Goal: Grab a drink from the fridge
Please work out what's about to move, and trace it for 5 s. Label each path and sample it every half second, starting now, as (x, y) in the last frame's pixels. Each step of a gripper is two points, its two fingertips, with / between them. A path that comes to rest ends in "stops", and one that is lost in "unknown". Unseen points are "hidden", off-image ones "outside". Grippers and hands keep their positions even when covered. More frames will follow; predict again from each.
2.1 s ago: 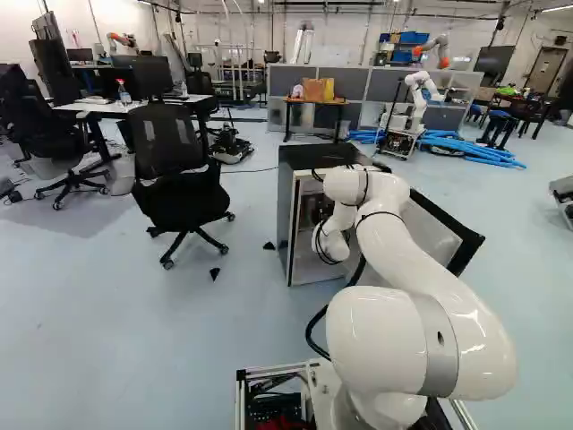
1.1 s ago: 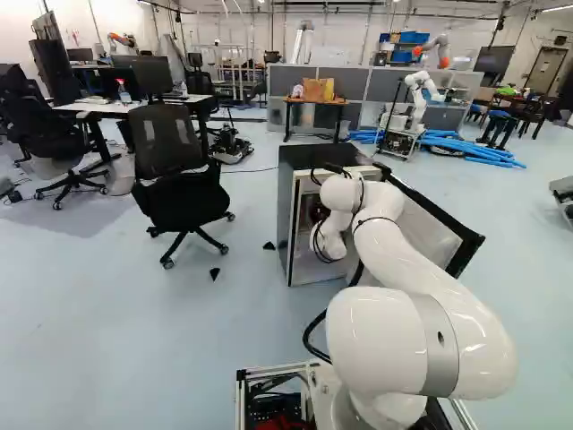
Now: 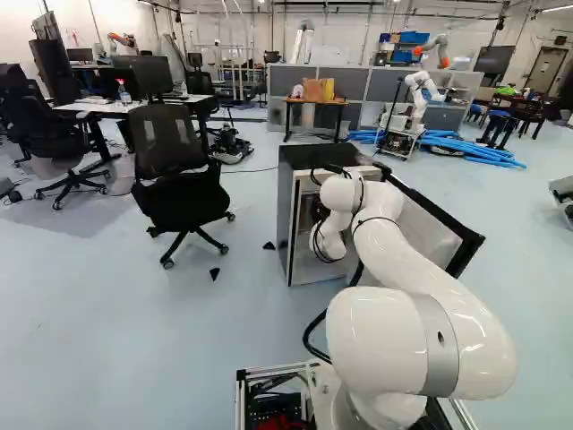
red soda can: (317, 212) (319, 213) (321, 213) (325, 213) (329, 212) hidden hidden hidden hidden (342, 201) (343, 197)
robot's right gripper: (315, 209)/(323, 208) (316, 209)/(325, 209) (318, 211)/(327, 211) (321, 212)/(330, 212) (324, 212)/(334, 212) (327, 212)/(338, 212) (329, 210)/(341, 211) (331, 207)/(342, 208) (333, 203)/(345, 204) (335, 198)/(348, 199) (336, 191)/(349, 192)

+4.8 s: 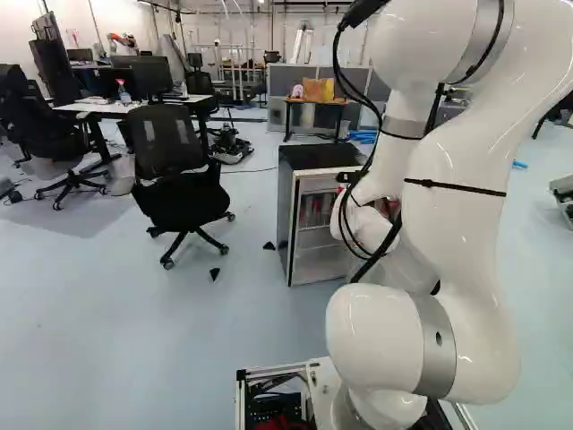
red soda can: (343, 199) (344, 194) (344, 188) (345, 179) hidden hidden hidden hidden hidden hidden hidden
robot's right gripper: (336, 194)/(348, 195) (337, 188)/(350, 188) (337, 182)/(349, 183) (337, 177)/(350, 177) (338, 170)/(351, 171) (341, 164)/(353, 164) (341, 157)/(354, 157) (339, 150)/(351, 150) (336, 148)/(348, 148) (332, 145)/(343, 145) (326, 144)/(336, 143)

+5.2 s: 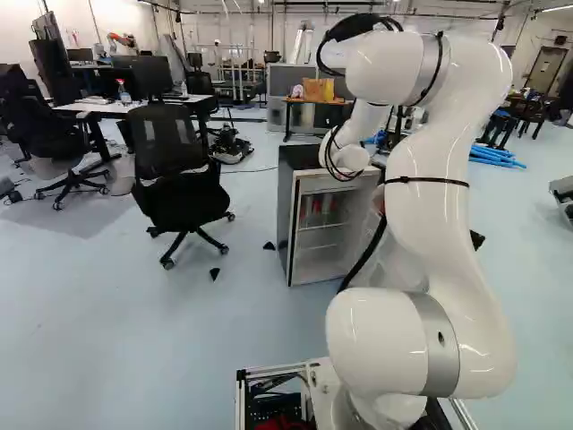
robot's right gripper: (323, 144)/(334, 143) (320, 146)/(330, 145) (319, 144)/(329, 144) (318, 143)/(328, 143) (317, 143)/(327, 142) (317, 143)/(327, 142) (317, 144)/(327, 143) (310, 145)/(336, 143) (312, 148)/(339, 147) (317, 150)/(346, 148) (328, 155)/(359, 155)

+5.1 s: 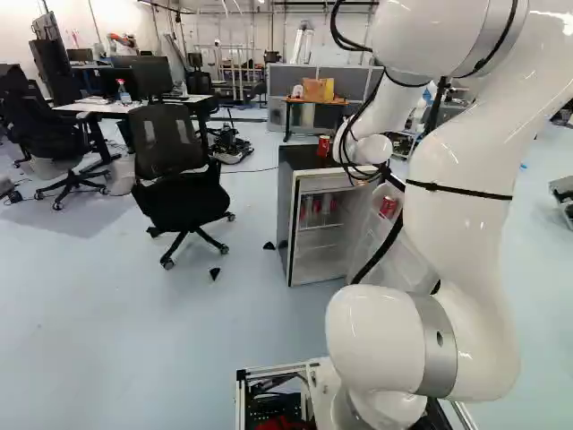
robot's right gripper: (331, 156)/(362, 157) (347, 164)/(380, 168) (361, 170)/(397, 178) (376, 174)/(413, 185) (391, 173)/(431, 186) (405, 174)/(447, 191) (416, 179)/(456, 201) (422, 183)/(459, 210) (427, 187)/(462, 215) (430, 188)/(462, 217) (433, 185)/(462, 214)

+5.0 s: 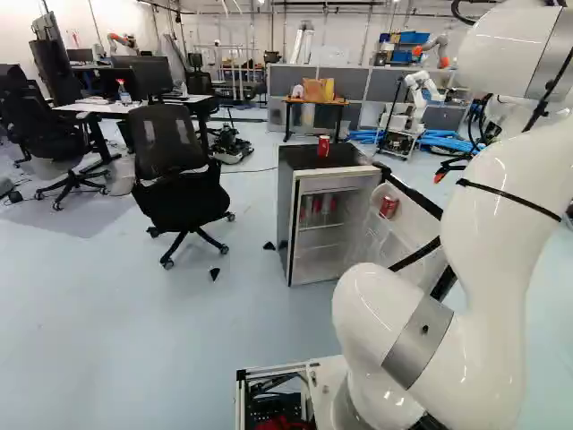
mini fridge door: (410, 250) (410, 250) (410, 250) (410, 250) (410, 250) (410, 250) (407, 250) (403, 251) (398, 252) (389, 253) (381, 254)
robot's right gripper: (433, 185)/(462, 214) (438, 191)/(467, 220) (435, 199)/(462, 229) (432, 205)/(459, 234) (430, 205)/(457, 235) (427, 206)/(454, 235) (424, 207)/(452, 236) (421, 207)/(448, 237) (416, 208)/(443, 238) (410, 210)/(438, 240) (403, 212)/(431, 243)

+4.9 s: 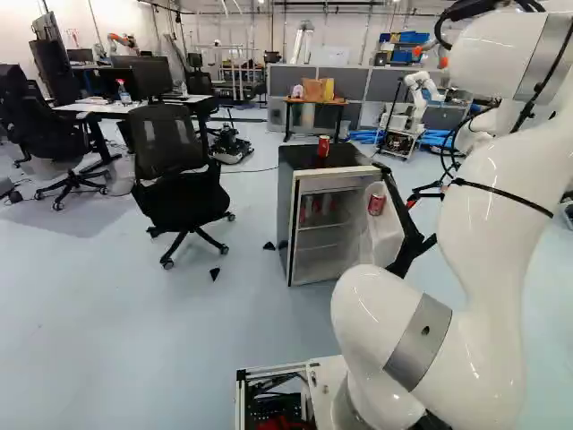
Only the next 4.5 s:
mini fridge door: (383, 254) (373, 255) (364, 255) (358, 255) (353, 253) (349, 251) (346, 250) (344, 248) (341, 245) (339, 242)
robot's right gripper: (405, 212)/(433, 242) (397, 214)/(425, 245) (387, 216)/(416, 247) (377, 220)/(408, 250) (366, 223)/(399, 252) (358, 225)/(392, 253) (353, 223)/(387, 248) (347, 219)/(382, 240) (341, 214)/(375, 232) (335, 208)/(368, 223)

